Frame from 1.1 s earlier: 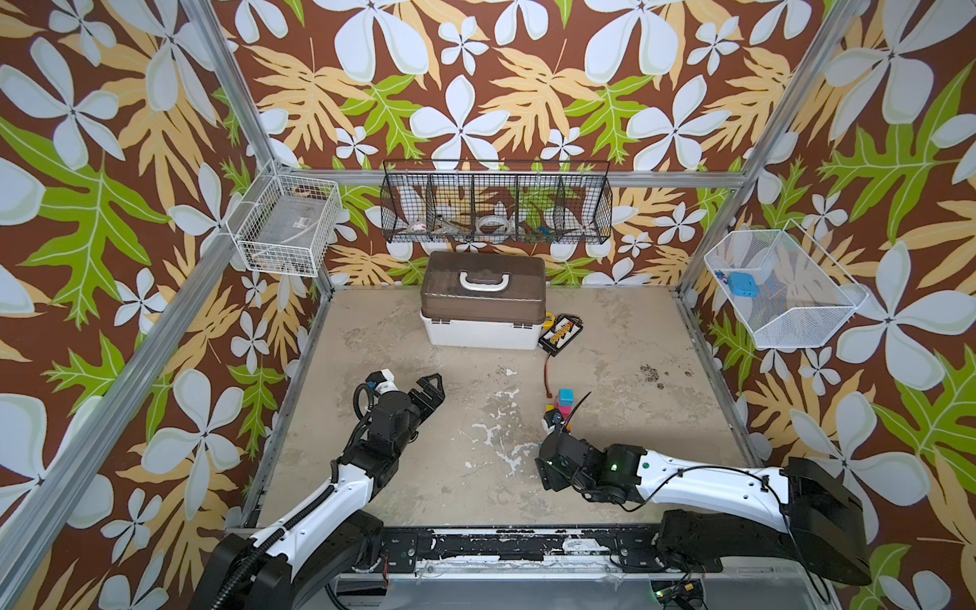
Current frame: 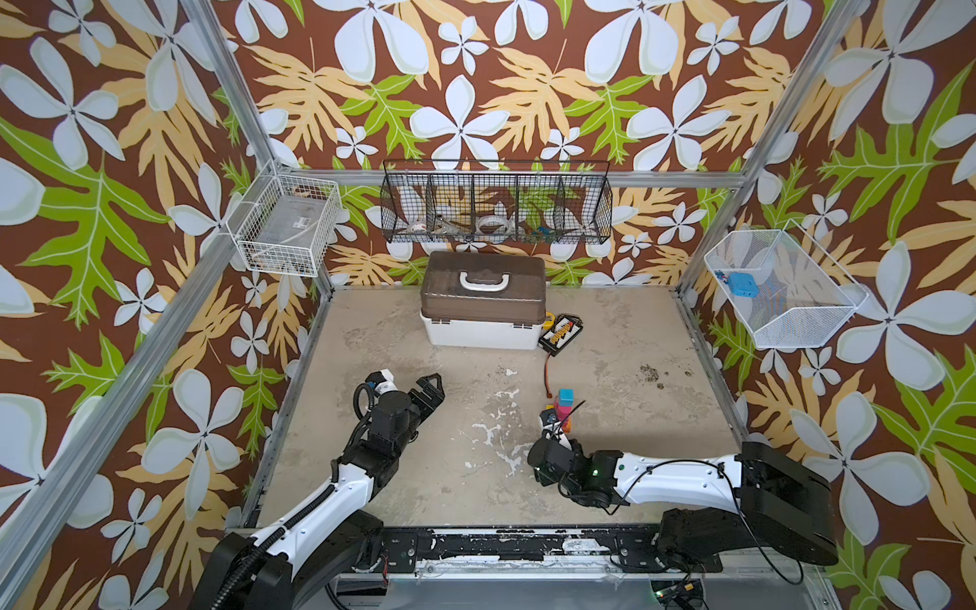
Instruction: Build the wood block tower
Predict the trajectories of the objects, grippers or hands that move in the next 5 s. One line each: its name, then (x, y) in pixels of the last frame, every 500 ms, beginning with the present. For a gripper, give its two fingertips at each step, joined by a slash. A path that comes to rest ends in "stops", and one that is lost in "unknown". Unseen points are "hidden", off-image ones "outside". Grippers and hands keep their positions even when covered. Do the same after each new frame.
teal wooden block: hidden hidden hidden hidden (541, 421) (568, 394) (586, 385) hidden hidden hidden hidden
robot's right gripper: (534, 454)/(558, 447) (533, 456)/(554, 449) (529, 456)/(541, 452) (526, 452)/(536, 448) (532, 422)/(543, 418) (562, 394)/(574, 391) (579, 385)/(592, 384) (567, 392)/(579, 391) (563, 395)/(574, 393) stops

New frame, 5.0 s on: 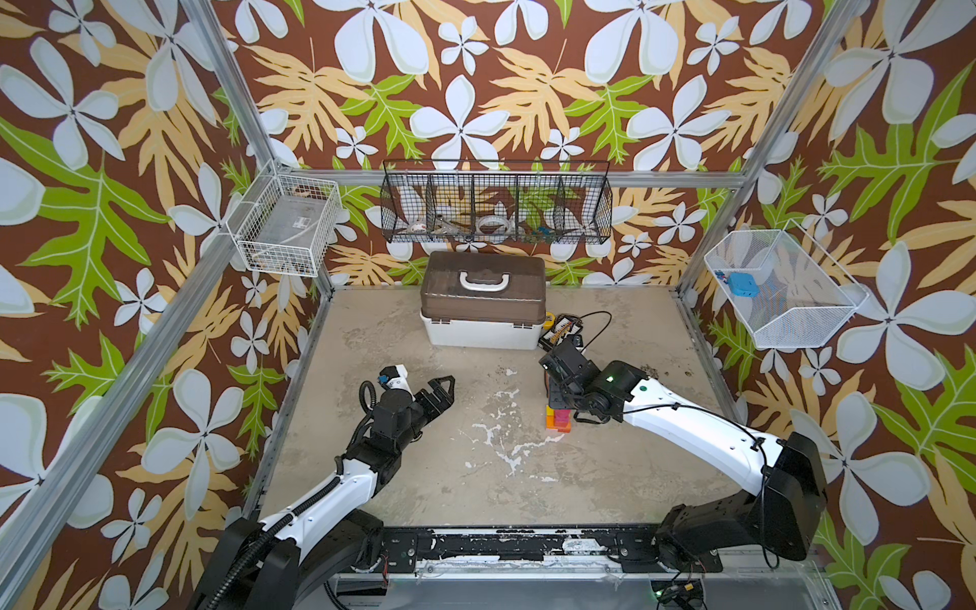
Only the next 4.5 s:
robot's left gripper: (429, 396)/(453, 379) (429, 396)/(453, 378) (429, 397)/(453, 379) (430, 397)/(453, 379) (430, 397)/(453, 379) (430, 397)/(453, 379) (415, 386)/(442, 370) (364, 389)/(401, 371) (346, 408)/(386, 392) (352, 384)/(392, 373)
robot's right gripper: (558, 390)/(569, 390) (561, 388)/(573, 389) (561, 389)/(573, 390) (560, 389)/(573, 390) (557, 389)/(575, 390) (554, 379)/(579, 381) (591, 336)/(637, 345) (629, 363)/(675, 372) (632, 386)/(675, 393) (638, 377)/(680, 385)

